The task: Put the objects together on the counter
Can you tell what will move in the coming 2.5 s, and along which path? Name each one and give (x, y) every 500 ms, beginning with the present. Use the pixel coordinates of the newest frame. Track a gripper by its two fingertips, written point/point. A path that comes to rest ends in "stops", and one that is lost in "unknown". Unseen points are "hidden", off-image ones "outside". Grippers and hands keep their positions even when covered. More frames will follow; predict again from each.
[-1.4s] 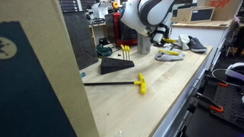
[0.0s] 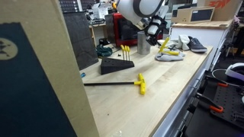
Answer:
yellow T-handle hex key: (166, 45) (167, 46) (170, 50) stops
gripper: (167, 33)/(160, 45) (152, 29)/(140, 39) (137, 22)/(123, 27) (130, 18)/(114, 20) (127, 13)/(110, 14) (127, 13)/(110, 14)

